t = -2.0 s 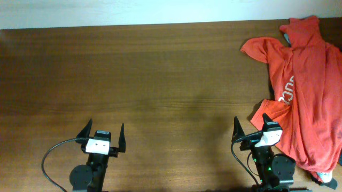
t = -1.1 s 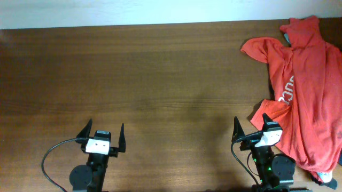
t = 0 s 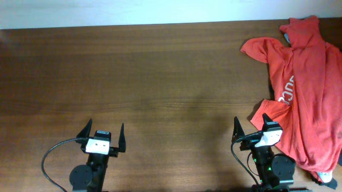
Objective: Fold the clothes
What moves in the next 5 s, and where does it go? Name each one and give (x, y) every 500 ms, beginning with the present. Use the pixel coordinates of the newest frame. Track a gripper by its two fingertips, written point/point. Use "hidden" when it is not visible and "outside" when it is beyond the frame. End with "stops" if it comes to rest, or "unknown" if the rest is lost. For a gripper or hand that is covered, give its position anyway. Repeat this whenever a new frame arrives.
red-orange soccer T-shirt: (310, 101) (310, 101) (310, 101) (310, 101) (310, 101) (310, 101) (310, 101) (309, 101) (308, 98) (306, 94) (304, 90)
robot's left gripper: (92, 120)/(121, 125) (90, 119)/(120, 123) (87, 120)/(117, 122) (87, 112)/(117, 111) (89, 111)/(118, 110) (89, 111)/(118, 110) (88, 110)/(118, 109) (88, 109)/(118, 108) stops
robot's right gripper: (236, 118)/(263, 114) (236, 118)/(263, 115) (249, 113)/(280, 113) (255, 111)/(284, 118) (259, 121)/(285, 130) (257, 127)/(277, 133) (264, 128)/(269, 129) (266, 128)/(266, 128) (267, 108)/(267, 108) (187, 81)/(187, 81) (210, 92)/(228, 89)

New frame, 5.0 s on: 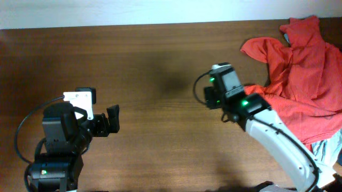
red-orange soccer T-shirt: (304, 90) (302, 90) (293, 79) (247, 80) (235, 85) (230, 86) (229, 86) (229, 84) (181, 95) (166, 99) (165, 99)
robot's left gripper: (88, 107)/(118, 106) (88, 107)/(118, 106) (88, 107)/(118, 106) (87, 105)/(117, 105) (87, 105)/(117, 105) (115, 102)/(141, 105) (140, 111)/(160, 110) (160, 109)/(160, 109) (87, 91)/(87, 91) (86, 93)/(86, 93) (84, 91)/(84, 91)
robot's right gripper: (210, 92)/(228, 89) (238, 107)/(254, 107) (231, 92)/(231, 92) (143, 93)/(143, 93) (129, 77)/(145, 65) (206, 76)/(234, 67) (232, 78)/(263, 74) (232, 80)/(263, 76) (232, 80)/(263, 77) (216, 105)/(239, 101) (204, 122)/(223, 117)

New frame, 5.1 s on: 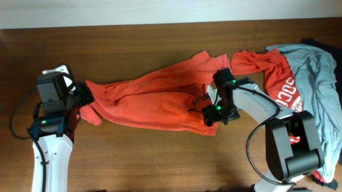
red-orange soccer T-shirt: (165, 99) (154, 92) (144, 93) (141, 92) (141, 92) (141, 92) (141, 92) (128, 90) (122, 102) stops
robot's left gripper: (80, 85)/(80, 85) (66, 61)/(66, 61) (69, 81)/(92, 70) (133, 101)/(155, 96) (159, 126)/(181, 120) (156, 129)/(177, 122) (166, 126)/(166, 126) (111, 110)/(111, 110) (76, 115)/(76, 115) stops
robot's right gripper: (205, 125)/(222, 120) (194, 129)/(209, 124) (194, 109)/(213, 103) (212, 82)/(234, 78) (222, 79)/(245, 77) (222, 81)/(246, 78) (222, 82)/(246, 79) (222, 82)/(246, 79) (205, 97)/(226, 92) (182, 114)/(199, 106) (185, 110)/(202, 104)

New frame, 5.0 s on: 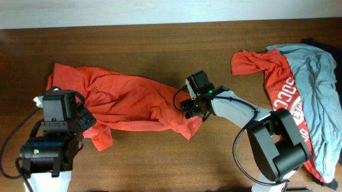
red-orange soccer T-shirt: (122, 102) (137, 93) (134, 94) (134, 94) (134, 94) (134, 94) (144, 92) (163, 90) (169, 100) (166, 82) (160, 66)
robot's left gripper: (78, 114)/(78, 114) (78, 114)/(78, 114) (78, 114)/(78, 114) (78, 114)/(78, 114) (78, 114)/(78, 114) (78, 114)/(78, 114) (75, 104)/(75, 104) (52, 76)/(52, 76) (65, 51)/(65, 51) outside (98, 72)/(98, 72)
robot's right gripper: (185, 110)/(202, 104) (217, 53)/(224, 52) (215, 83)/(230, 81) (192, 116)/(203, 110) (185, 113)/(196, 106) (192, 106)/(192, 106) (223, 72)/(223, 72) (282, 59)/(282, 59) (259, 44)/(259, 44) (265, 9)/(266, 9) (261, 68)/(262, 68)

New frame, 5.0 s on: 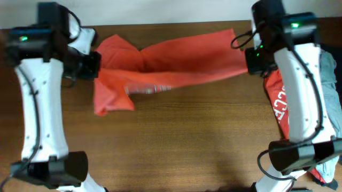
red-orange soccer T-shirt: (160, 66) (167, 78) (165, 81) (165, 82) (165, 82) (164, 84) (163, 85) (163, 85) (163, 85) (160, 82) (149, 69)
robot's left gripper: (98, 72)/(98, 72) (144, 108)/(148, 109) (128, 110)/(143, 113) (124, 128)/(132, 126) (129, 120)/(139, 117) (129, 131)/(129, 131) (116, 123)/(126, 121) (115, 139)/(125, 136) (117, 140)/(128, 138) (121, 114)/(121, 114) (56, 74)/(56, 74)
robot's right gripper: (261, 68)/(262, 68) (259, 86)/(259, 86) (259, 85)/(259, 85) (259, 84)/(259, 84) (259, 84)/(259, 84) (259, 84)/(259, 84) (259, 84)/(259, 84) (259, 84)/(259, 84) (259, 85)/(259, 85) (256, 85)/(257, 85) (282, 69)/(283, 69)

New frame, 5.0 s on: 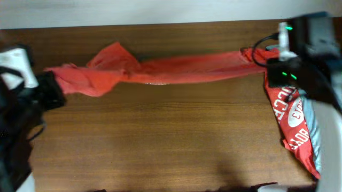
red-orange soccer T-shirt: (149, 69) (152, 70) (156, 70) (136, 16) (162, 66) (163, 79) (162, 84) (164, 90) (163, 82) (162, 76) (165, 75)
robot's left gripper: (56, 74)/(56, 74) (18, 61)/(19, 61) (50, 2)/(50, 2) (31, 17)/(31, 16) (95, 87)/(95, 87) (107, 130)/(107, 130) (89, 135)/(89, 135) (92, 146)/(92, 146) (82, 105)/(82, 105) (89, 84)/(90, 84) (99, 79)/(99, 79)
robot's right gripper: (282, 69)/(283, 69) (331, 56)/(331, 56) (257, 22)/(257, 22) (277, 31)/(277, 31) (255, 89)/(256, 89) (253, 108)/(253, 108) (259, 118)/(259, 118) (258, 134)/(258, 134) (246, 97)/(247, 97) (255, 92)/(255, 92) (258, 89)/(258, 89)

